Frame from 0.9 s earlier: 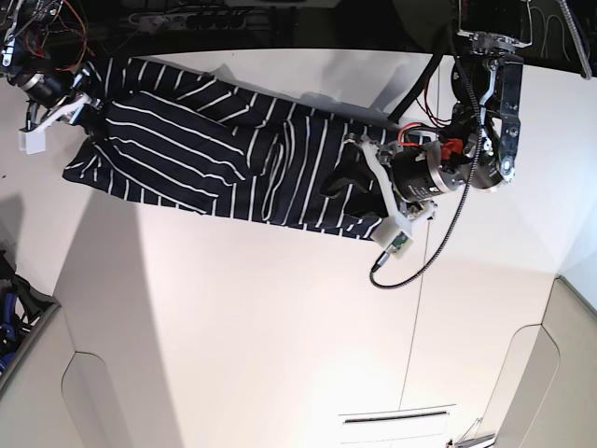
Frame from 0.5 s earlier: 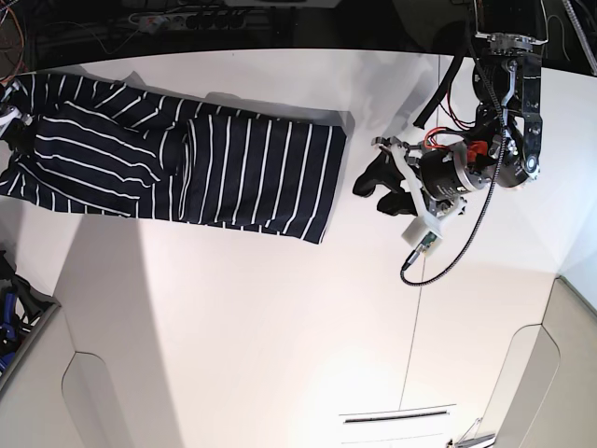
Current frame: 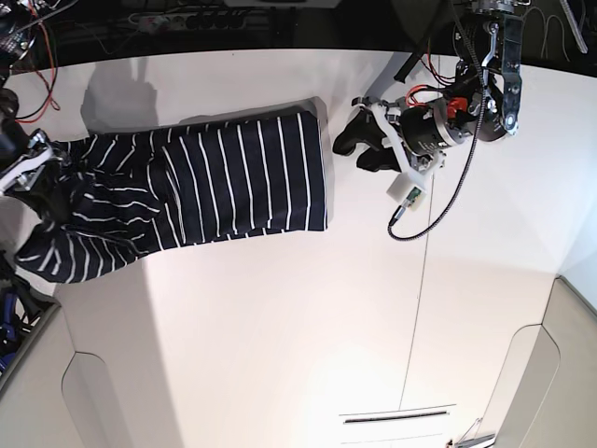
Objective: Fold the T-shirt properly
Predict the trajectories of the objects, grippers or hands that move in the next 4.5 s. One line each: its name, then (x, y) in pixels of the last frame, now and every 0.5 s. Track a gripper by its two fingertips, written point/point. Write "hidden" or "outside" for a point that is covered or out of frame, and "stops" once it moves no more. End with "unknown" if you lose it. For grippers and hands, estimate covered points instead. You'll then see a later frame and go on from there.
navy white-striped T-shirt: (179, 192) (226, 183) (256, 176) (259, 175) (257, 175) (257, 188) (276, 187) (285, 183) stops
robot's left gripper: (355, 165)/(330, 147) (348, 167)/(323, 150) (412, 189)/(388, 178) (348, 166)/(346, 164) (277, 118)/(275, 116) (303, 150)/(302, 149) (325, 218)/(323, 217) (359, 233)/(357, 232) (414, 101)/(412, 99) outside
robot's right gripper: (61, 220)/(59, 219) (257, 210)/(254, 211) (359, 173)/(325, 201) (229, 290)/(229, 290) (189, 290)/(189, 290) (203, 249)/(203, 249) (223, 177)/(223, 177) (204, 165)/(204, 165) (173, 75)/(173, 75) outside

